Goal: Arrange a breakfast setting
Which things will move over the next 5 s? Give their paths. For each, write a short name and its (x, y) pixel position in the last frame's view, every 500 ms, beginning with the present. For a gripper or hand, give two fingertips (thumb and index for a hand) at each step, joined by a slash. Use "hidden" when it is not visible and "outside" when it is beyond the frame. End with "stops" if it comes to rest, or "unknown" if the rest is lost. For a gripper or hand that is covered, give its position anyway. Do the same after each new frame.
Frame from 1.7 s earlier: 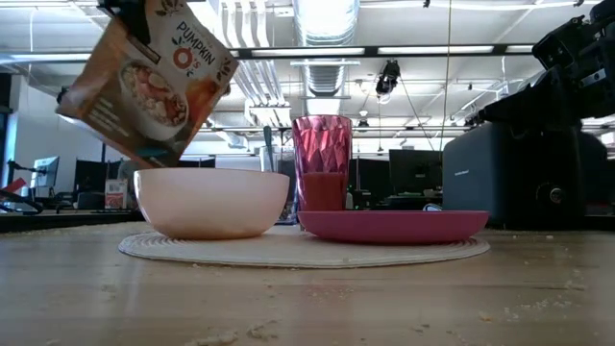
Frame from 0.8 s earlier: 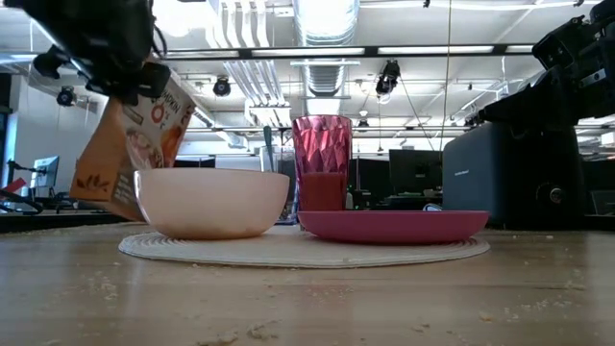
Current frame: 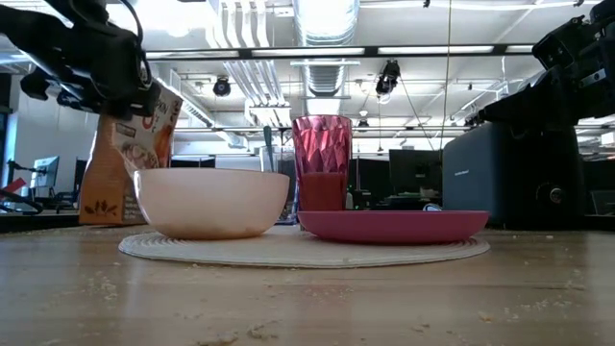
robot's left gripper: (122, 114)/(130, 116) (114, 96)/(130, 99) (122, 72)/(138, 74) (125, 40)/(140, 41) (161, 29)/(174, 28) (176, 37)/(185, 33) (216, 36)/(222, 34) (235, 25)/(248, 24) (220, 74)/(229, 66) (181, 102)/(186, 89) (166, 103)/(167, 94)

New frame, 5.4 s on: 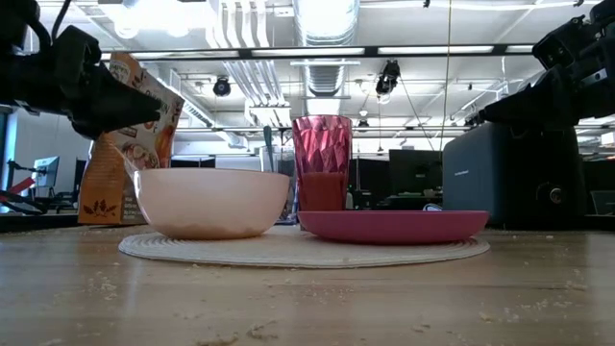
robot's left gripper: (159, 116)/(160, 108) (157, 104)/(158, 92) (158, 105)/(158, 95) (158, 108)/(159, 98) stops
robot's right gripper: (488, 115)/(484, 118) (488, 115)/(484, 118) (488, 115)/(484, 118) (488, 116)/(484, 119) (488, 116)/(485, 121) (477, 119)/(476, 122) (471, 94)/(470, 100) (482, 87)/(485, 92) (490, 79)/(495, 82) (493, 87)/(503, 89) (488, 104)/(503, 104)

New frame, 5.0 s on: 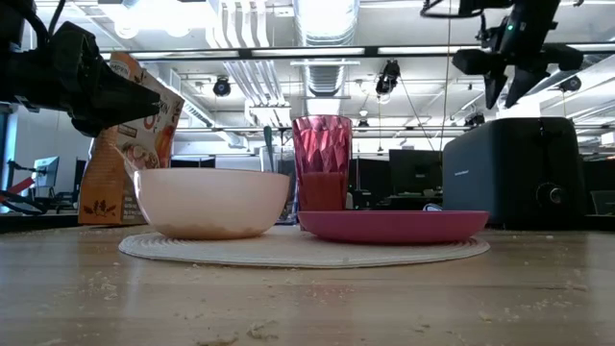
bagel half: hidden hidden hidden hidden hidden hidden hidden (473, 103) (441, 84) (431, 84) (418, 131)
human hand: outside outside outside outside (316, 181)/(310, 188) (196, 132)/(187, 138) outside outside outside outside outside
robot's right gripper: (488, 104)/(503, 104) (481, 125)/(494, 124) (473, 124)/(486, 123) (471, 128)/(484, 127) (479, 128)/(485, 127) (483, 132)/(489, 131) (482, 126)/(483, 125) (474, 86)/(475, 86) (441, 67)/(442, 67) (427, 70)/(427, 71) (406, 109)/(406, 110)

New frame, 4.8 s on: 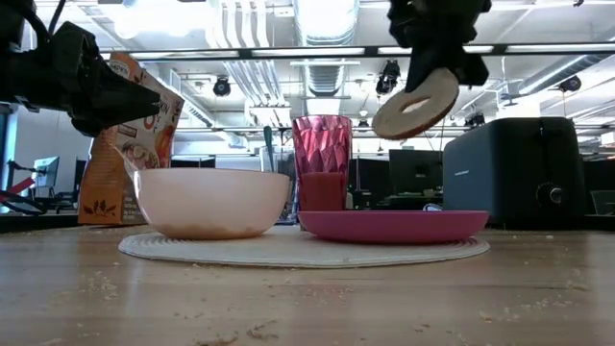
bagel half: (416, 105) (422, 169) (415, 188) hidden hidden hidden hidden hidden hidden hidden hidden
robot's right gripper: (408, 86)/(409, 87) (405, 142)/(406, 142) (401, 164)/(402, 165) (396, 146)/(406, 154) (480, 122)/(495, 127) outside outside outside outside outside outside

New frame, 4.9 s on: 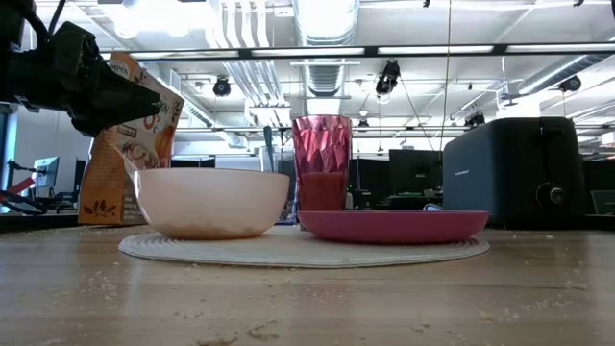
brown pastry: hidden hidden hidden hidden (477, 37) (407, 2) (404, 1) (382, 1) (331, 1) (288, 3) (277, 11)
robot's left gripper: (159, 110)/(160, 100) (159, 110)/(160, 100) (159, 110)/(160, 100) (159, 110)/(160, 100) (159, 110)/(160, 100) (159, 110)/(160, 100) (158, 111)/(160, 101) (159, 108)/(160, 91) (160, 23)/outside (180, 16)/outside outside
robot's right gripper: outside outside outside outside/(608, 8) (490, 12)/(487, 38) outside outside outside outside outside outside

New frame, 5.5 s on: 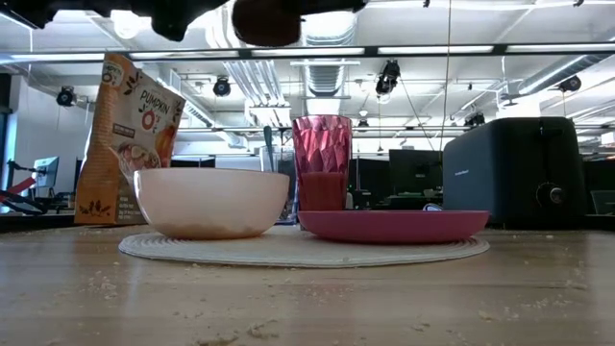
brown pastry: (266, 19) (261, 5) (263, 0) (262, 1) (262, 6) (255, 109) (267, 162) (273, 187) (274, 194) (273, 197) (272, 200)
robot's left gripper: outside outside outside outside outside (249, 105)/(257, 102) (262, 162)/(270, 160) (268, 180)/(278, 179) (270, 186)/(281, 183) (261, 194)/(274, 189) (270, 172)/(280, 167)
robot's right gripper: (288, 1)/(293, 7) outside outside outside outside (355, 4)/(362, 27) (371, 35)/(377, 53) stops

